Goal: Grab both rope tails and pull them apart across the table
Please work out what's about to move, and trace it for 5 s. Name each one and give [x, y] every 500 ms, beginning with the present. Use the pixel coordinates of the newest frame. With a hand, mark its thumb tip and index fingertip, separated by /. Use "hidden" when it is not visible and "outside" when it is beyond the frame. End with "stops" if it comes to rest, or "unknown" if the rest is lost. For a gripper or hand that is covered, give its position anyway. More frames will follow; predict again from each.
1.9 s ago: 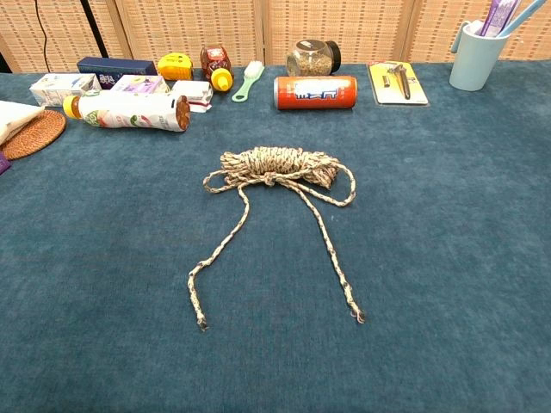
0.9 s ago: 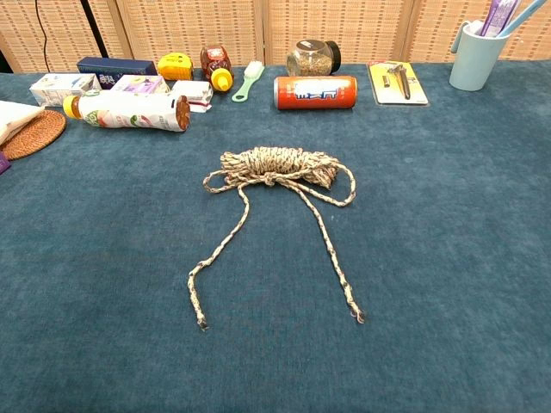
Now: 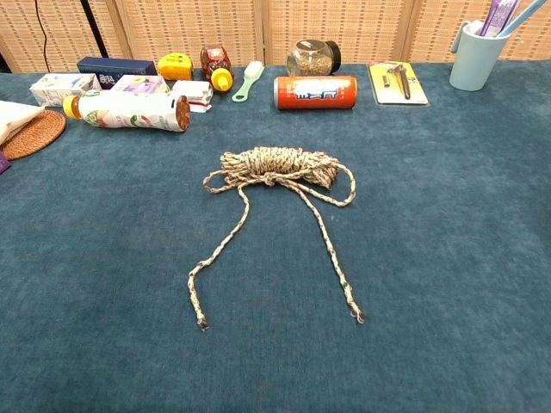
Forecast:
right hand: outside outside outside [512, 163]/[494, 139] [430, 179]/[407, 162] [394, 206]/[374, 193] [359, 243]/[339, 232] [345, 262]/[327, 253] [342, 268]/[324, 261] [341, 272]/[324, 266] [342, 276]/[326, 269]

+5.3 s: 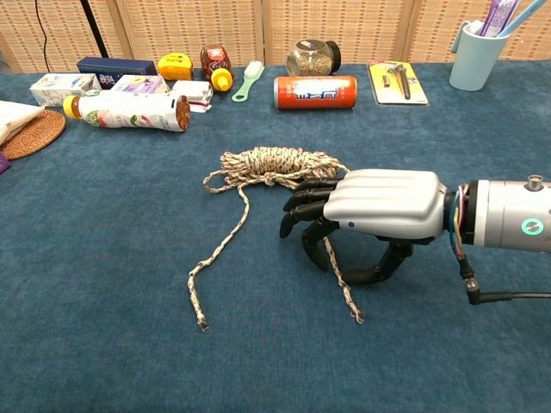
left hand: outside outside outside outside outside outside outside outside [52, 166]/[81, 156] [101, 205]/[128, 197] [132, 228]/[157, 216]
right hand: [343, 276]/[326, 270] [341, 279]/[330, 276] [342, 280]/[334, 277] [343, 281]/[336, 277] [343, 279]/[337, 274] [349, 256]/[344, 248] [370, 223]/[366, 214] [395, 205]/[392, 197] [402, 206]/[401, 196] [404, 211]/[403, 201] [408, 214]/[407, 205]

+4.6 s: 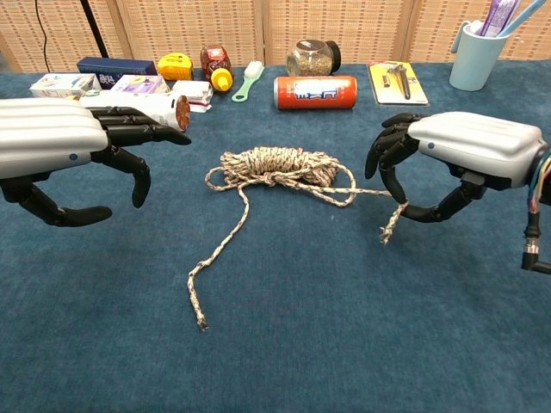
left hand: [109, 213]/[137, 205] [137, 232]/[162, 219] [159, 242]/[184, 228] [179, 253]/[204, 240] [196, 261]/[220, 250] [208, 263]/[230, 253] [211, 260]/[229, 252] [216, 261]/[232, 255] [221, 262]/[232, 258] [217, 263]/[225, 259] [205, 254]/[211, 248]
right hand: [405, 212]/[403, 202] [409, 215]/[408, 205] [414, 213]/[414, 204] [419, 211]/[418, 202] [422, 210]/[422, 202] [424, 210]/[424, 201] [427, 211]/[427, 201] [431, 210]/[430, 201] [434, 210]/[434, 201] stops

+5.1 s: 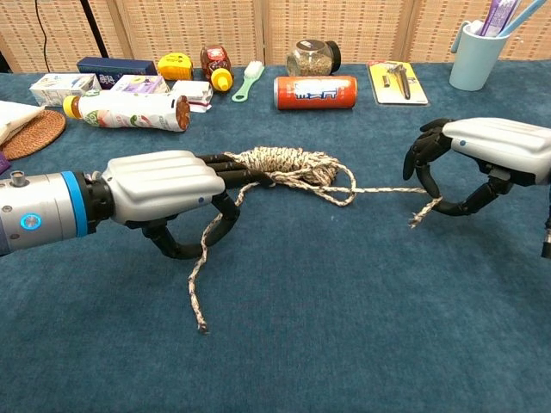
bundled beige braided rope: [279, 177] [278, 174] [277, 171] [277, 166] [276, 162] [277, 158] [278, 150] [278, 146] [277, 150] [276, 151] [277, 158]
left hand: [201, 250]/[208, 244] [158, 204]/[162, 195] [130, 180]/[130, 171] [86, 145]/[86, 134] [19, 105]/[15, 95] outside outside outside outside [97, 65]/[92, 55] [96, 99]/[119, 0]
right hand: [436, 206]/[437, 197] [443, 190]/[445, 180] [450, 183]/[452, 173] [470, 165]/[474, 155] [514, 134]/[520, 125] [549, 114]/[549, 104] outside outside [549, 93]/[549, 83] [493, 103]/[499, 93] [511, 115]/[497, 28]

